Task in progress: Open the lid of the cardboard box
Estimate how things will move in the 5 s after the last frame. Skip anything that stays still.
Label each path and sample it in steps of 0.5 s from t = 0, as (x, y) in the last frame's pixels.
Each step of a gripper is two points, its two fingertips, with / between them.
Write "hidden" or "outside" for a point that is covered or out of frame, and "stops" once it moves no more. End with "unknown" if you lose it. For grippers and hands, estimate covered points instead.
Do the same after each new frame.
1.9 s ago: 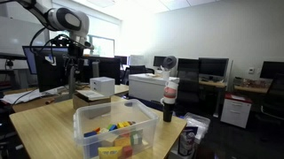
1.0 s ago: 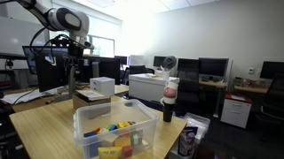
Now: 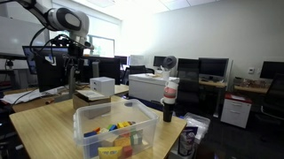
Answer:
gripper: (75, 78)/(68, 76) (75, 78)/(68, 76) (75, 78)/(68, 76) (75, 78)/(68, 76) (77, 78)/(68, 76) (78, 85)/(70, 82) (78, 93)/(71, 89) (75, 98)/(71, 95) (73, 97)/(72, 96) (70, 98)/(70, 98) (68, 98)/(68, 98)

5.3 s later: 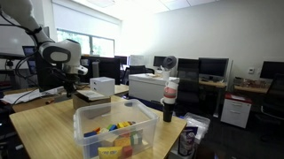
brown cardboard box: (92, 103) (92, 103) (92, 103) (92, 103) (93, 103) (93, 103) (94, 102) (95, 102) (96, 101) (97, 100) (98, 99)
gripper: (69, 97)/(69, 97) (72, 95)/(72, 95) (76, 95)/(76, 95) (79, 96)/(79, 96) (82, 97)/(82, 97) (82, 99)/(82, 99) (85, 97)/(85, 97) (88, 93)/(88, 93) (90, 90)/(89, 90) (92, 89)/(91, 89) (95, 85)/(94, 85)

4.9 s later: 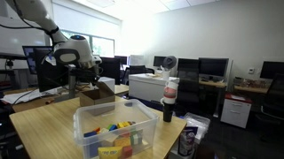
brown cardboard box: (98, 99) (99, 98) (102, 97) (103, 96) (103, 96) (104, 95) (105, 96) (105, 97) (104, 99) (101, 100) (97, 102)
gripper: (94, 85)/(94, 85) (96, 83)/(96, 83) (100, 82)/(100, 82) (102, 79)/(101, 78) (104, 76)/(104, 76) (109, 79)/(109, 79) (113, 81)/(112, 81) (114, 85)/(114, 85) (114, 88)/(113, 88) (110, 92)/(110, 92) (107, 93)/(107, 92)

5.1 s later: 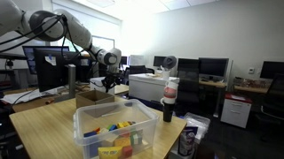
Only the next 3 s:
gripper: (107, 92)/(107, 92) (107, 92)/(107, 92) (102, 93)/(102, 93) (94, 86)/(94, 85) (89, 77)/(89, 76) (86, 74)/(81, 73) (82, 70)/(72, 68)

